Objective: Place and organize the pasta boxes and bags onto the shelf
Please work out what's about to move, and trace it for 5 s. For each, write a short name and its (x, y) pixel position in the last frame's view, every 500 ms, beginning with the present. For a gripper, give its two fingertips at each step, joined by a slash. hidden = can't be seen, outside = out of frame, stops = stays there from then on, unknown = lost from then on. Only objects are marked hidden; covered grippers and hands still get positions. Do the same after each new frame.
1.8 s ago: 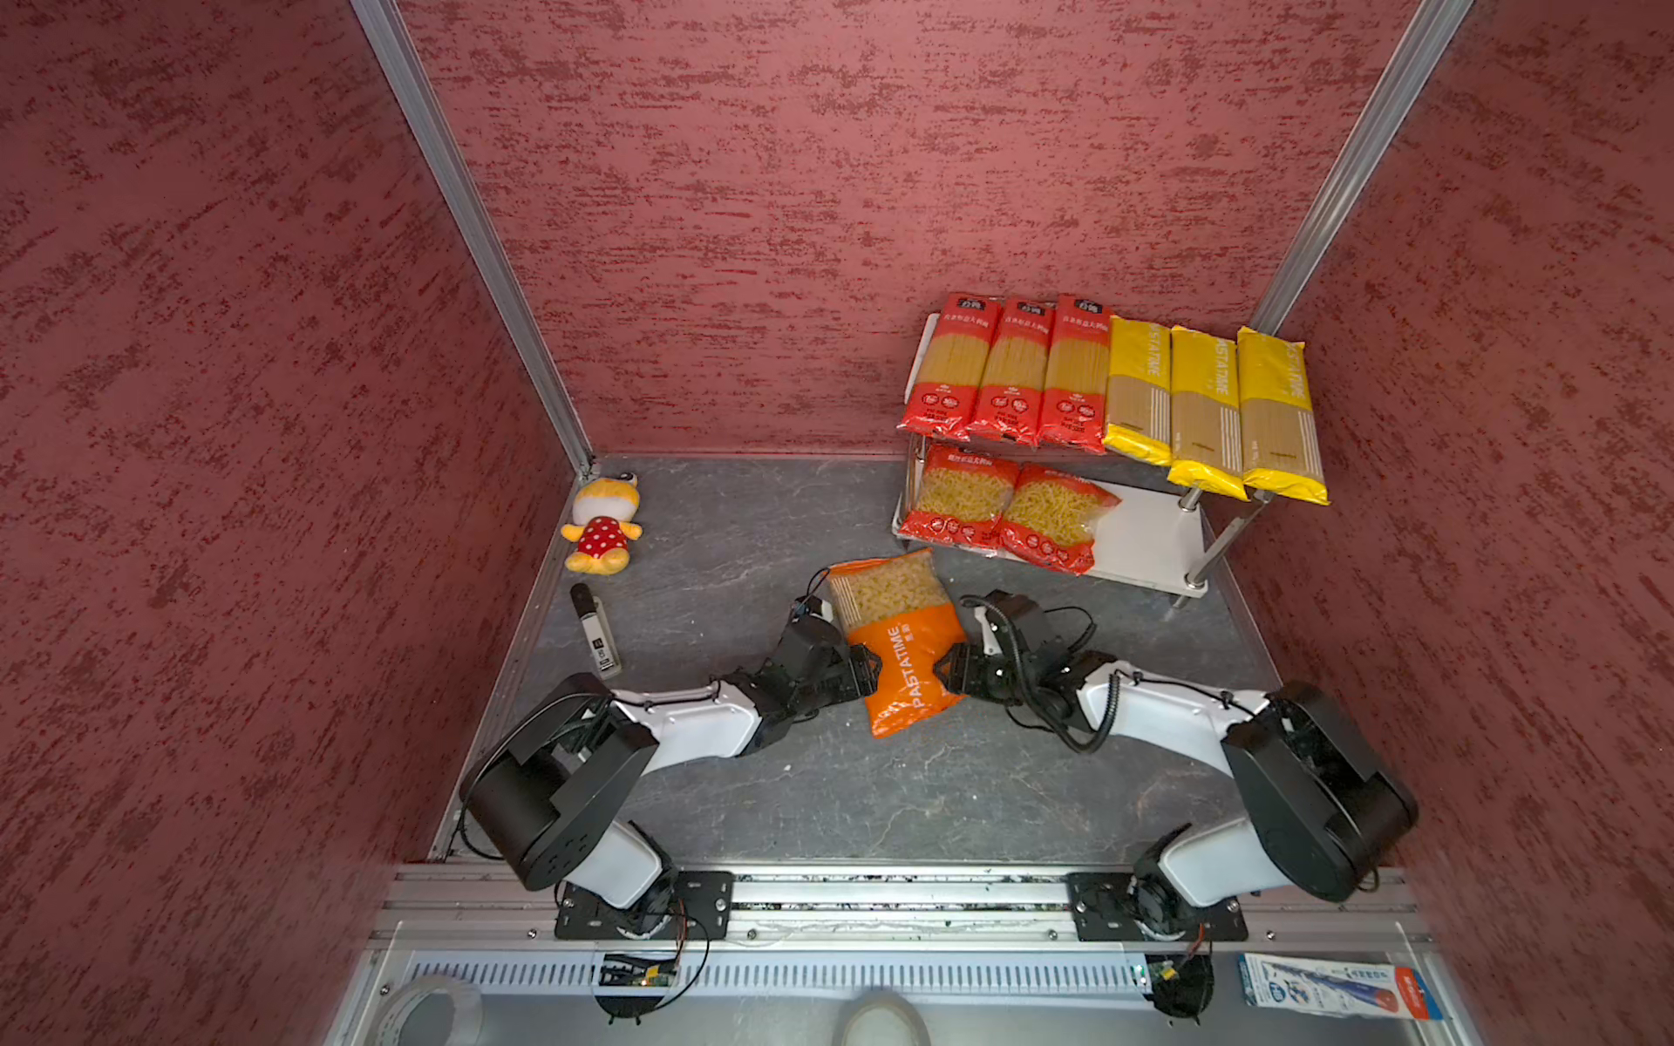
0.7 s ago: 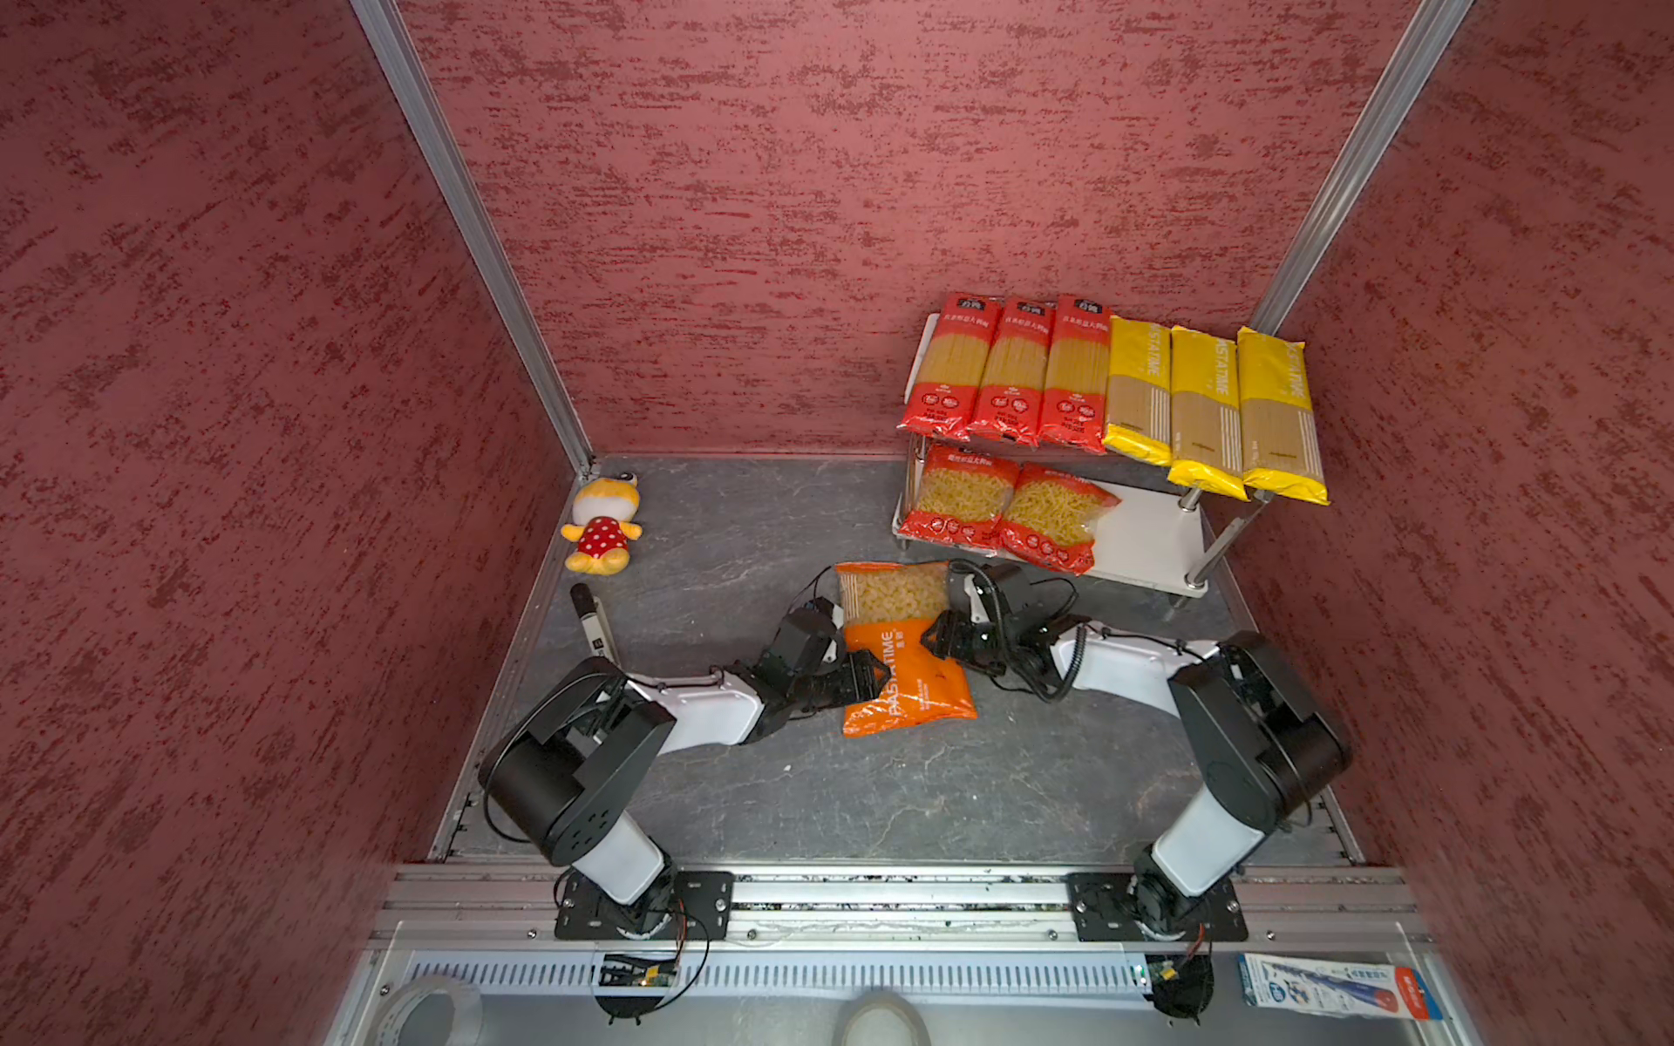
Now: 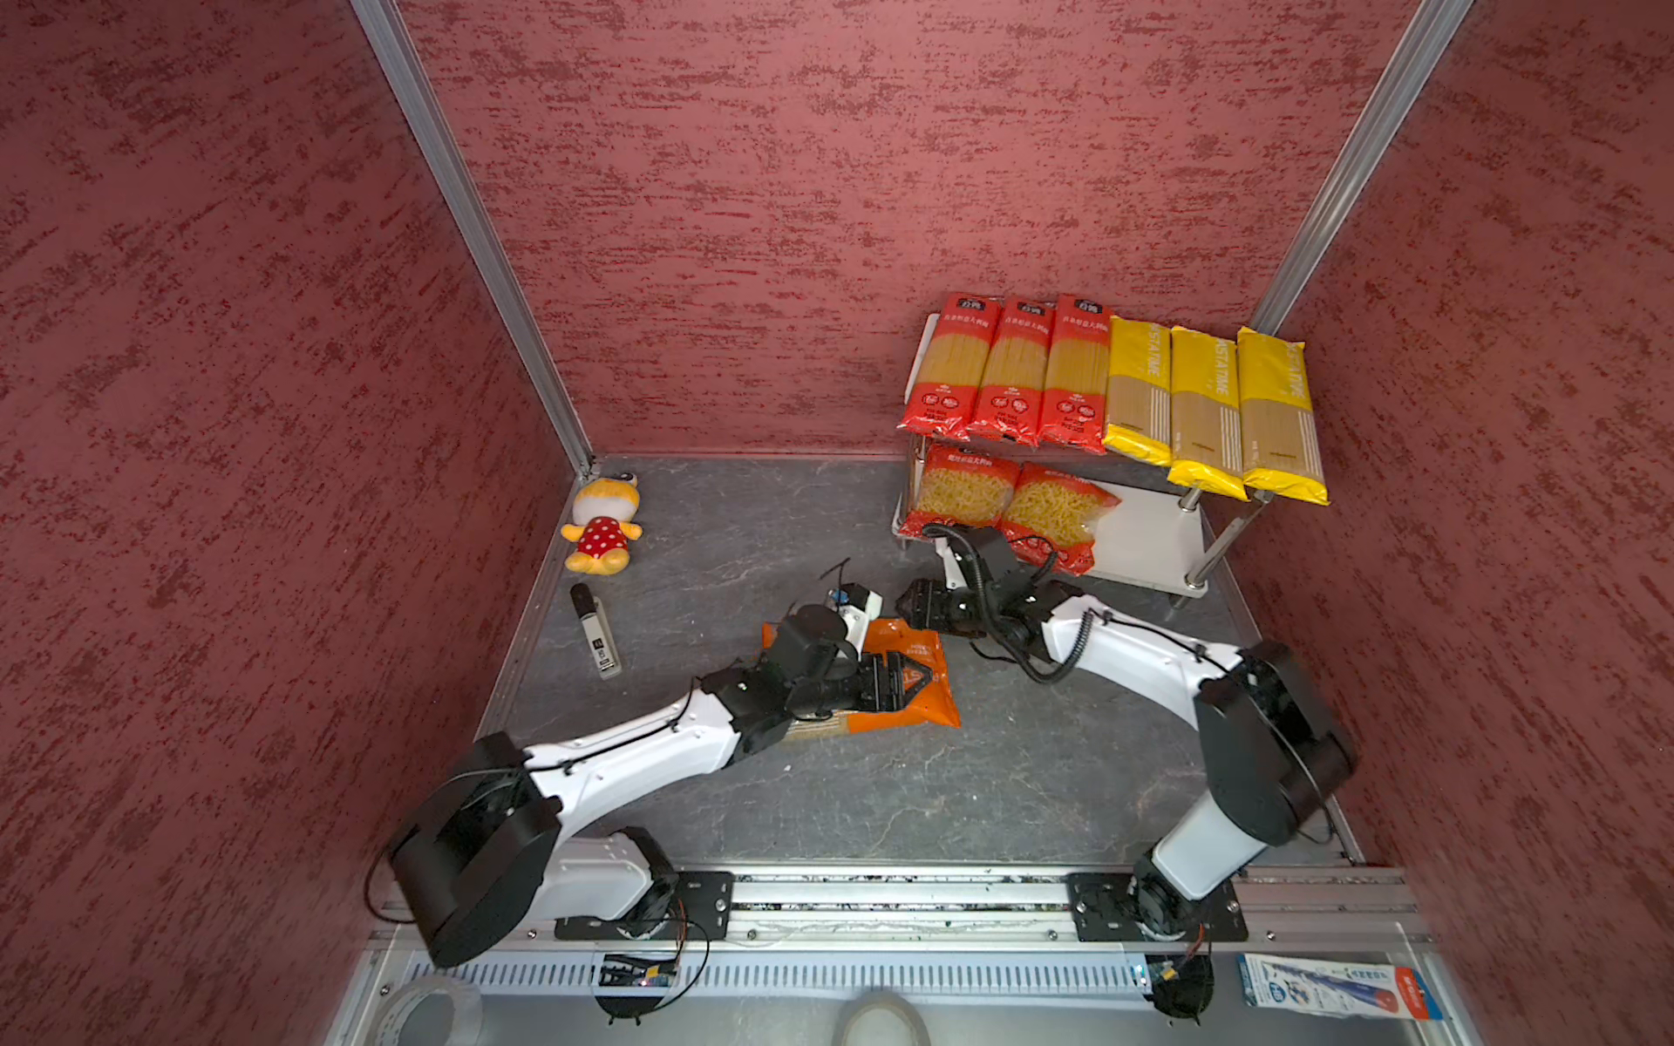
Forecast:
orange pasta bag: (861, 675) (847, 677) (869, 667) (882, 662) (889, 663) (895, 665) (902, 668) (912, 672) (950, 672) (1045, 625) (1123, 570)
robot's left gripper: (892, 675)/(929, 676) (745, 632)/(786, 615) (789, 679)/(828, 667) (887, 710)/(925, 709) (812, 622)/(852, 619) (837, 653)/(874, 652) (863, 677)/(893, 676) (878, 683)/(894, 684) (914, 698)/(923, 700) (1009, 609)/(1018, 613) (1101, 553)/(1108, 557)
robot's right gripper: (896, 608)/(931, 614) (889, 720)/(923, 730) (869, 706)/(901, 718) (919, 653)/(952, 665) (938, 684)/(971, 702) (906, 671)/(936, 690) (918, 672)/(949, 688) (928, 677)/(938, 680) (956, 678)/(961, 680) (1058, 606)/(1064, 607) (1153, 559)/(1159, 562)

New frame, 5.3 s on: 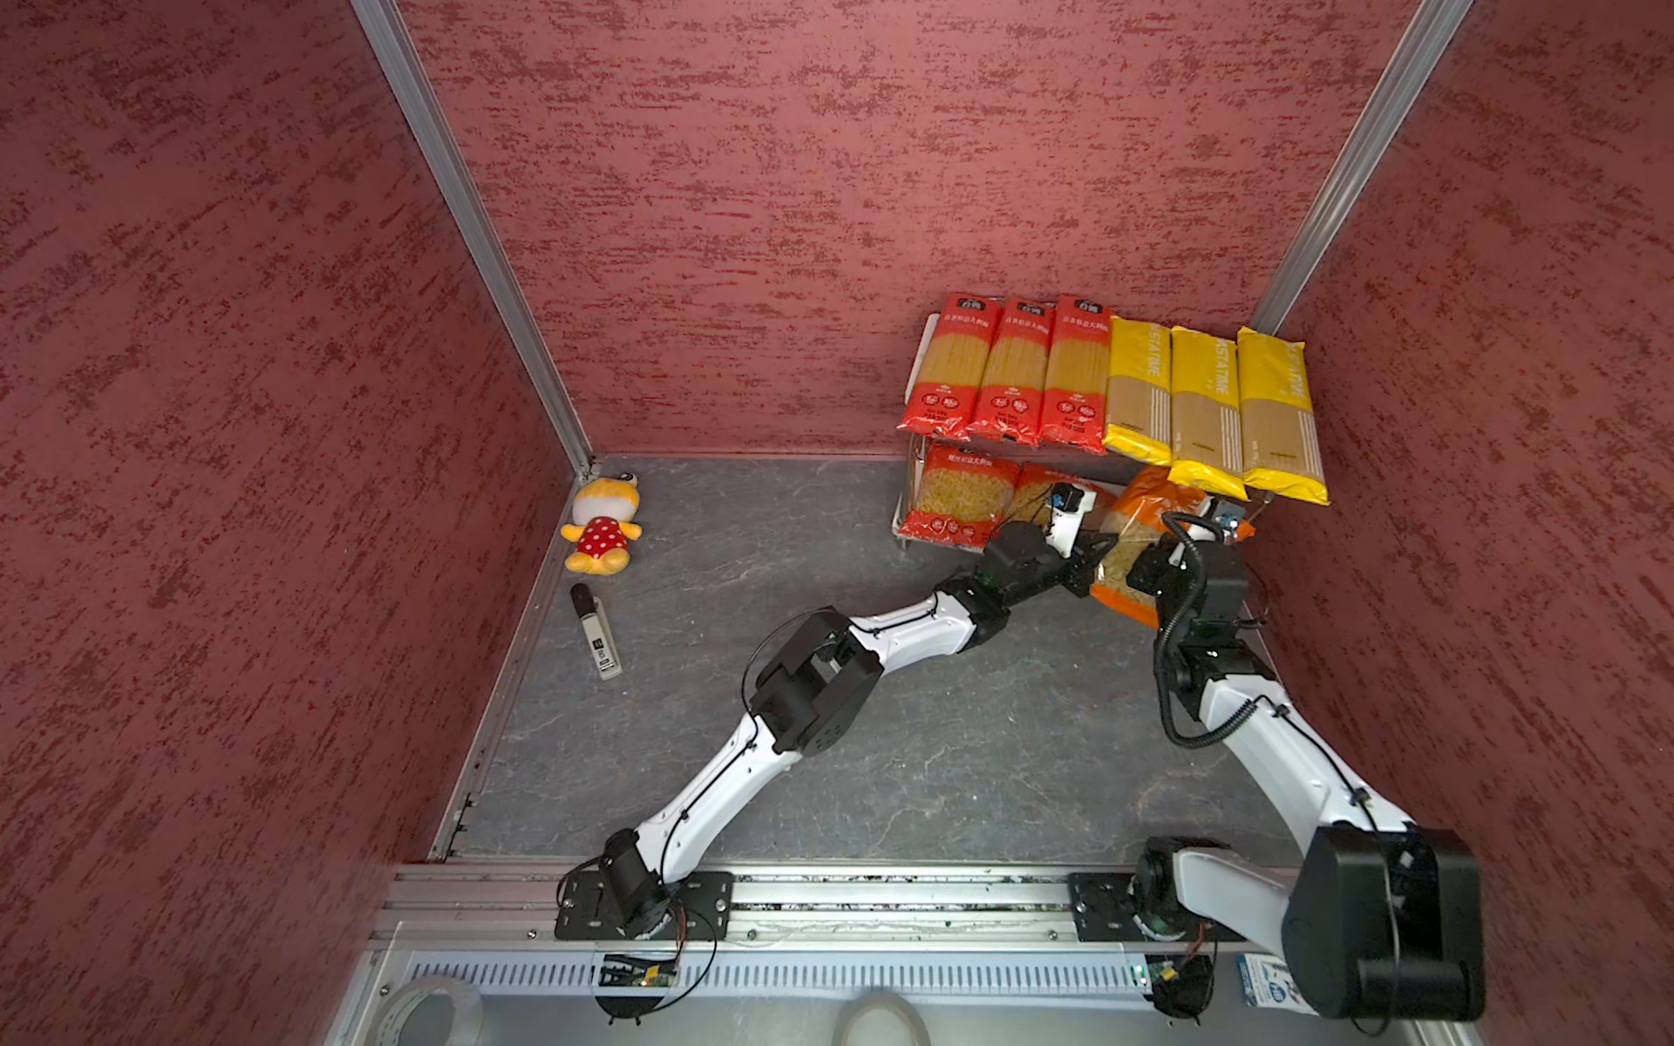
robot's left gripper: (1118, 537)/(1120, 537) (1117, 538)/(1119, 539) (1122, 550)/(1123, 551) (1121, 548)/(1123, 548) (1128, 547)/(1130, 548) (1116, 541)/(1136, 550) (1109, 532)/(1132, 545) (1034, 599)/(1067, 622) (738, 580)/(790, 586) (632, 614)/(680, 606) (644, 587)/(703, 579)
robot's right gripper: (1162, 535)/(1168, 537) (1148, 529)/(1170, 537) (1159, 538)/(1199, 558) (1135, 597)/(1163, 627) (1130, 598)/(1140, 625) (1161, 567)/(1162, 573) (1153, 573)/(1155, 584) (1129, 589)/(1137, 617) (1169, 583)/(1209, 608) (1151, 598)/(1194, 619) (1126, 590)/(1178, 607)

